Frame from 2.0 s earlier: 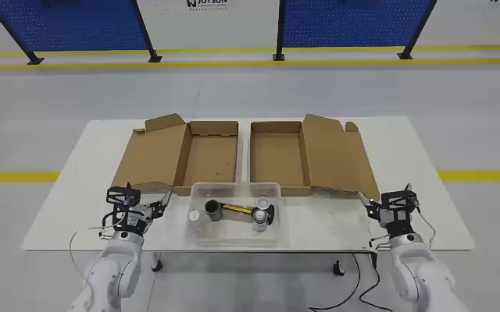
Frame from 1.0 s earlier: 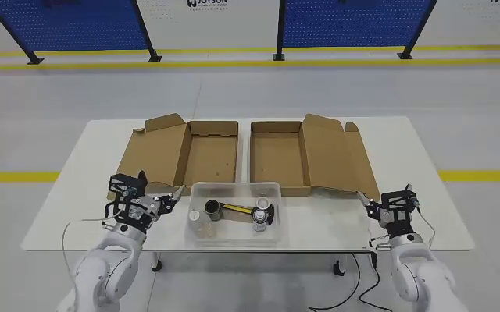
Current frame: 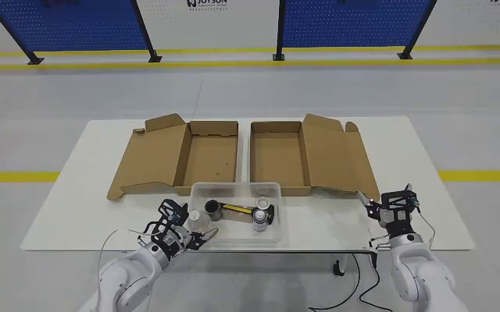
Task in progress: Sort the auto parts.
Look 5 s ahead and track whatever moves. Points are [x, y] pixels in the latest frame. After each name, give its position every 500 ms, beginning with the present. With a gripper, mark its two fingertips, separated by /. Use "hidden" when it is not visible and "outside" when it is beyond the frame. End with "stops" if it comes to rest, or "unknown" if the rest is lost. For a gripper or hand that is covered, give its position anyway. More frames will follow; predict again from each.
clear plastic bottle: [201, 225] [203, 220] [205, 216] [207, 211] [208, 204] [209, 197] [209, 164] [211, 153] [211, 154] [205, 155] [202, 157]
robot's left gripper: [184, 206]/[218, 234] [191, 204]/[221, 229] [200, 206]/[220, 224] [199, 196]/[220, 213] [207, 194]/[227, 217] [201, 178]/[222, 198] [194, 143]/[220, 155] [201, 139]/[225, 150] [199, 139]/[222, 149] [192, 141]/[214, 149] [184, 141]/[217, 154]

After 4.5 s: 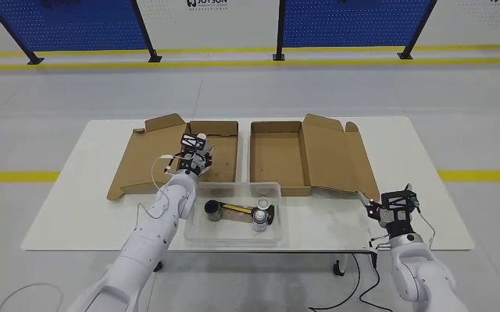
robot's left gripper: [192, 141]/[214, 149] [184, 141]/[217, 154] [181, 132]/[220, 146] [176, 127]/[223, 146] [199, 181]/[233, 213] [202, 187]/[236, 219] [206, 181]/[240, 210] [208, 192]/[227, 208] [204, 194]/[224, 210] [200, 192]/[217, 204] [199, 196]/[215, 207]

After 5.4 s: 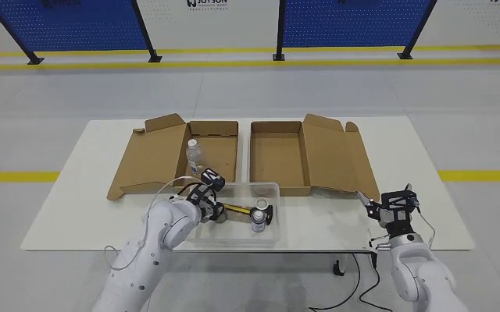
dark hollow cylinder: [219, 213] [227, 218] [227, 222] [228, 219] [233, 211] [238, 208] [239, 191] [238, 170] [231, 166] [221, 167] [223, 171]
robot's left gripper: [208, 199]/[222, 211] [215, 207]/[230, 219] [216, 210]/[230, 221] [224, 214]/[225, 216] [228, 205]/[229, 206] [233, 199]/[235, 201] [232, 194]/[234, 196] [231, 164]/[232, 166] [224, 159]/[226, 160] [215, 165]/[217, 166] [217, 170]/[218, 171]

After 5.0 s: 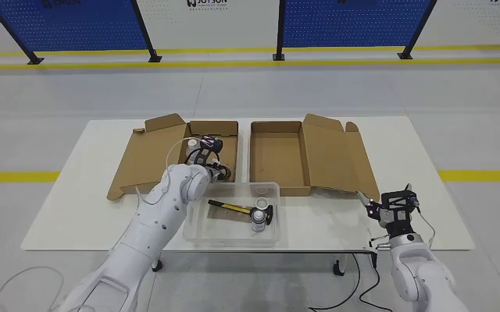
small spray can: [258, 221] [258, 221] [258, 221] [258, 221] [258, 221] [258, 221] [258, 221] [259, 219] [260, 217] [257, 215] [250, 209]
robot's left gripper: [217, 170]/[218, 171] [216, 169]/[224, 172] [217, 156]/[233, 163] [234, 170]/[258, 188] [248, 204]/[270, 226] [240, 204]/[268, 231] [248, 207]/[269, 227] [254, 211]/[267, 222] [256, 207]/[267, 218] [253, 204]/[265, 216] [248, 202]/[260, 214]

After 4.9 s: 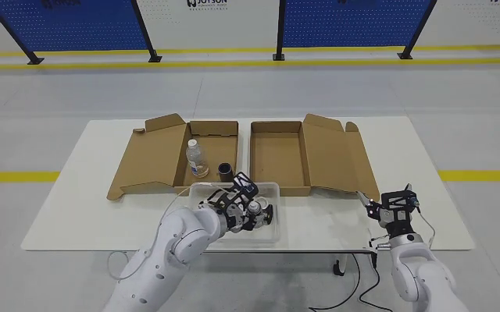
small spray can: [255, 214] [226, 189] [200, 167] [186, 164] [185, 170] [185, 175] stops
robot's left gripper: [251, 205]/[263, 217] [222, 176]/[236, 186] [192, 160]/[207, 167] [179, 157]/[195, 162] [181, 164]/[196, 168] [179, 169]/[194, 173] [168, 168]/[203, 177] [162, 161]/[203, 170] [145, 160]/[192, 170] [116, 170]/[166, 177] [116, 178]/[165, 188]

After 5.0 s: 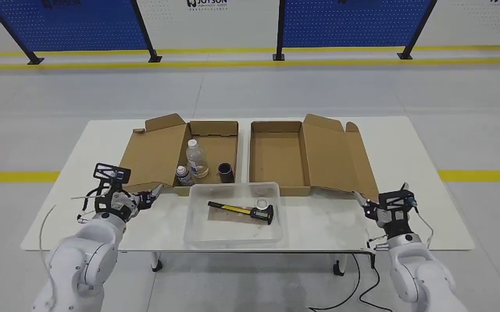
robot's right gripper: [359, 191]/[411, 185] [318, 201]/[360, 172] [283, 242]/[301, 195] [267, 237]/[285, 192] [254, 221]/[273, 180] [247, 224]/[266, 184] [247, 224]/[266, 184] [247, 233]/[259, 189] [250, 233]/[264, 192] [244, 236]/[257, 199] [239, 237]/[252, 203]

